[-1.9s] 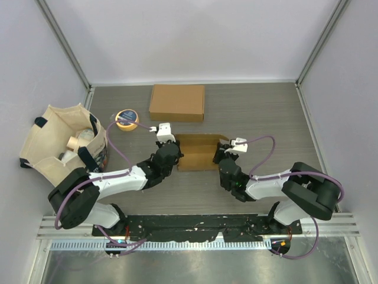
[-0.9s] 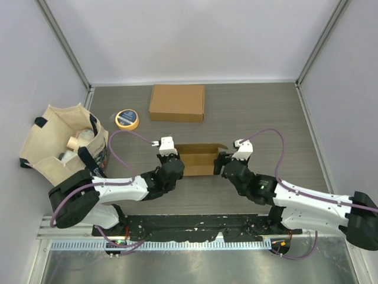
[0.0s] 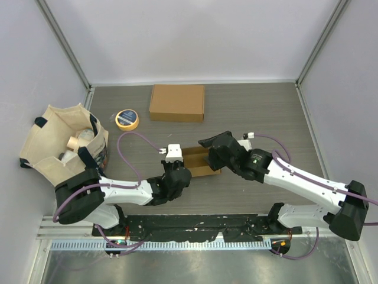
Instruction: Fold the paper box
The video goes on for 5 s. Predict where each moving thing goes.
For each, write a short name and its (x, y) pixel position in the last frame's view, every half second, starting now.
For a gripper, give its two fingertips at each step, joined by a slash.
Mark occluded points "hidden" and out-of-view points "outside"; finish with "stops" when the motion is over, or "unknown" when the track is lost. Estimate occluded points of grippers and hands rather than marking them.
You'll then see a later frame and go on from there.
small brown cardboard box: (200, 162) (200, 163) (196, 157) (200, 159) (204, 157) (201, 157) (198, 158) (197, 157) (198, 154) (199, 152) (200, 151)
robot's left gripper: (177, 154)/(177, 154) (177, 155)/(177, 155) (176, 168)/(187, 171) (188, 157)/(193, 158) (193, 174)/(196, 174) (195, 155)/(200, 156) (189, 164)/(197, 164) (163, 155)/(176, 149) (171, 163)/(181, 154) (187, 158)/(191, 152) (188, 159)/(191, 151)
robot's right gripper: (200, 142)/(205, 157) (200, 147)/(201, 152) (205, 156)/(205, 159) (207, 165)/(213, 173) (214, 148)/(220, 151) (207, 160)/(208, 161) (213, 142)/(219, 143) (210, 147)/(215, 148) (215, 146)/(218, 147) (216, 147)/(218, 148) (217, 143)/(231, 143)

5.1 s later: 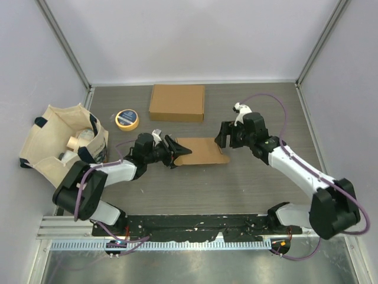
small brown cardboard box: (200, 151) (199, 158) (197, 166) hidden hidden hidden (203, 179) stops
robot's left gripper: (187, 160)/(191, 151) (184, 172)/(186, 161) (182, 176)/(184, 164) (174, 177)/(178, 163) (161, 164)/(170, 158) (168, 167)/(179, 166) (173, 164)/(183, 166) (175, 173)/(185, 175) (178, 170)/(186, 172) (182, 174)/(186, 175) (182, 176)/(185, 176)
robot's right gripper: (216, 141)/(231, 139) (188, 179)/(196, 158) (193, 180)/(198, 161) (197, 178)/(200, 166) (204, 187)/(207, 173) (203, 179)/(212, 161) (219, 179)/(232, 173) (225, 182)/(234, 178) (227, 179)/(237, 176) (227, 178)/(229, 178) (227, 178)/(228, 178)

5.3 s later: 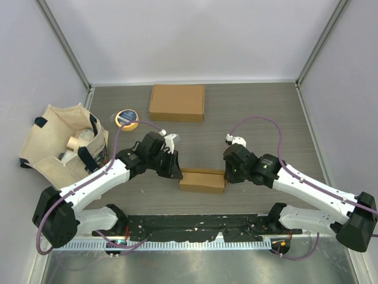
robot's left gripper: (181, 177)/(183, 177) (178, 177)/(181, 178) (174, 175)/(182, 177) (178, 179)/(179, 179) (169, 180)/(184, 181) (170, 166)/(177, 161) (175, 178)/(180, 174) (171, 186)/(180, 181) (175, 189)/(178, 187) (173, 185)/(181, 180) (175, 185)/(185, 178)
robot's right gripper: (225, 178)/(226, 178) (225, 175)/(226, 175) (226, 175)/(227, 175) (223, 179)/(224, 179) (211, 178)/(231, 174) (221, 165)/(233, 170) (219, 178)/(226, 180) (220, 179)/(227, 181) (223, 184)/(224, 185) (221, 181)/(226, 182) (218, 181)/(226, 182)

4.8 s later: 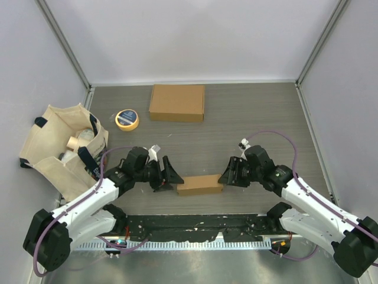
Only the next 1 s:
small brown cardboard box: (200, 185) (200, 177) (195, 137)
robot's left gripper: (173, 187)/(183, 181) (179, 178)/(185, 175) (177, 139)/(184, 138)
robot's right gripper: (219, 181)/(227, 183) (216, 170)/(222, 171) (209, 138)/(217, 137)

